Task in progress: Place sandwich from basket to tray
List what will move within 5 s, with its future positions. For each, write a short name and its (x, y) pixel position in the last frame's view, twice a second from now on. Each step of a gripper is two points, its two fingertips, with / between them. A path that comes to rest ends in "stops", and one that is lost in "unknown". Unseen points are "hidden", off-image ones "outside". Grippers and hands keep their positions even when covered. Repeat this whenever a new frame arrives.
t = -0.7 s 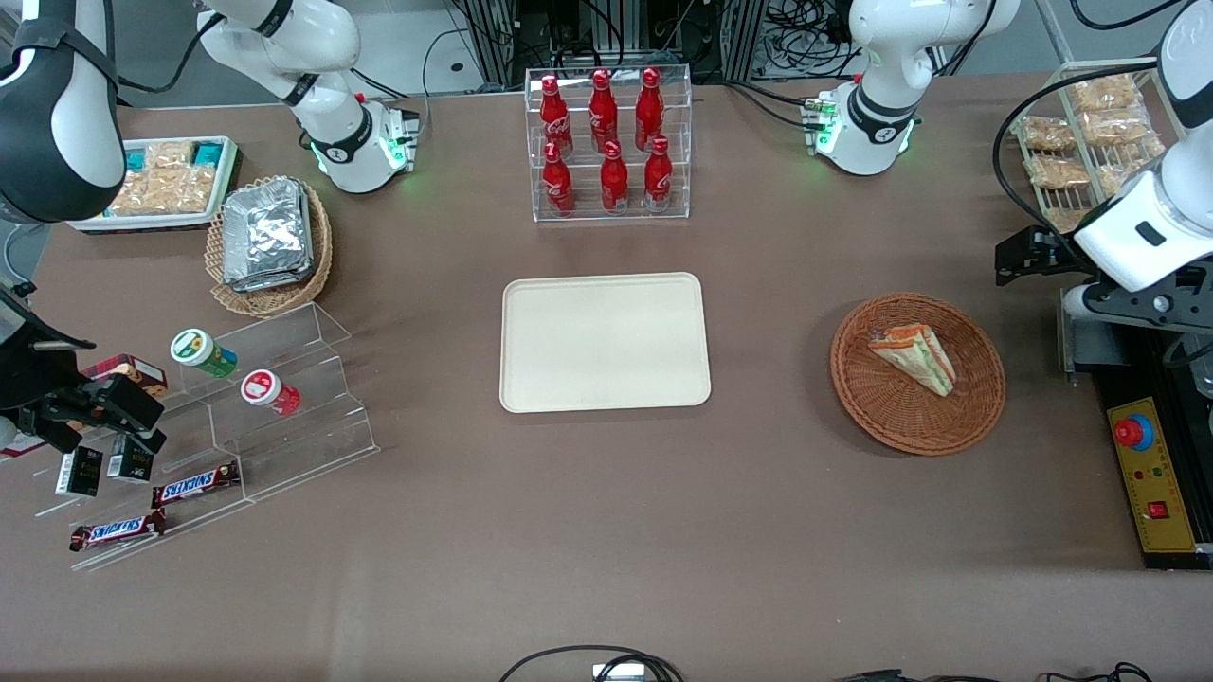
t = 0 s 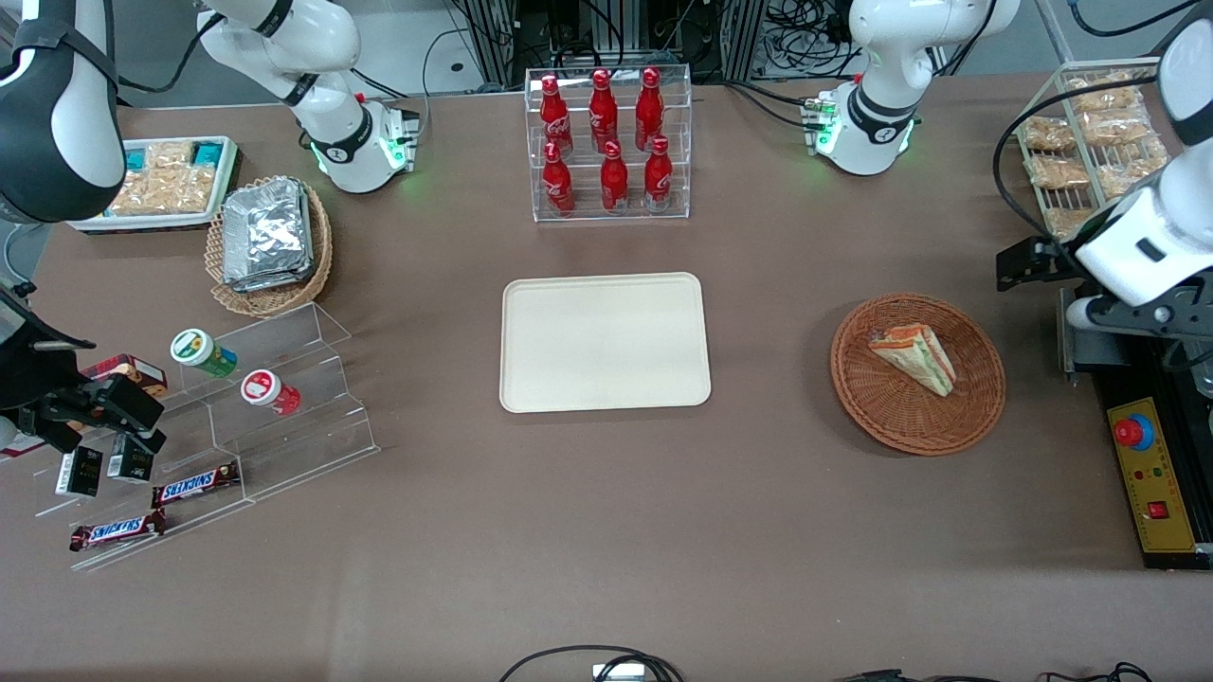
wrapped triangular sandwich: (917, 356) (917, 356) (917, 356) (917, 356) (917, 356) (917, 356) (917, 356) (927, 356) (930, 360) (868, 360) (782, 337)
gripper: (1003, 285)/(1081, 292) (953, 326)/(1019, 319) (924, 344)/(974, 321) (911, 355)/(950, 324) (912, 363)/(944, 329) (901, 371)/(928, 336) (902, 363)/(918, 345) (916, 356)/(924, 347) (930, 355)/(939, 347) (850, 352)/(861, 346) (759, 321)/(771, 319)

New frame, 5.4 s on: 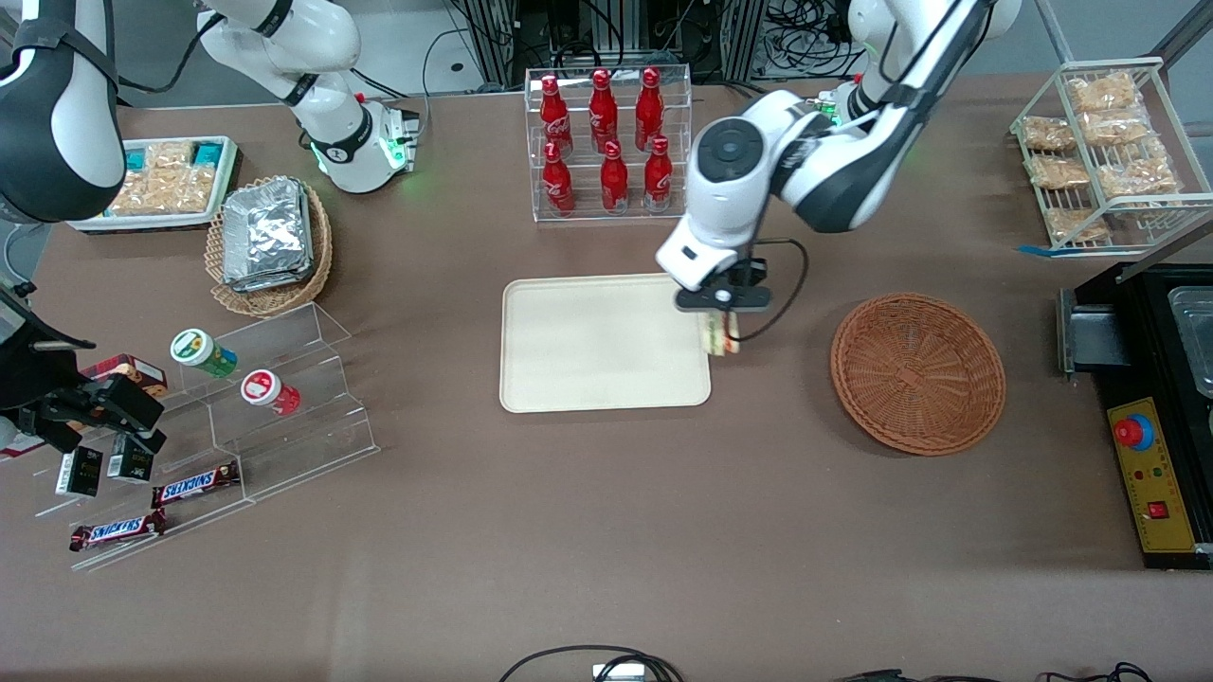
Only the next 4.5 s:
wrapped triangular sandwich: (720, 320) (685, 313) (670, 318) (666, 320) hidden hidden (665, 320) stops
gripper: (710, 296)/(722, 296) (675, 292)/(686, 293) (665, 308)/(675, 309) (657, 312)/(672, 313) (641, 322)/(688, 322) (670, 353)/(722, 345) (731, 374)/(785, 350) (783, 384)/(840, 355) (884, 348)/(951, 325) (993, 293)/(1070, 283)

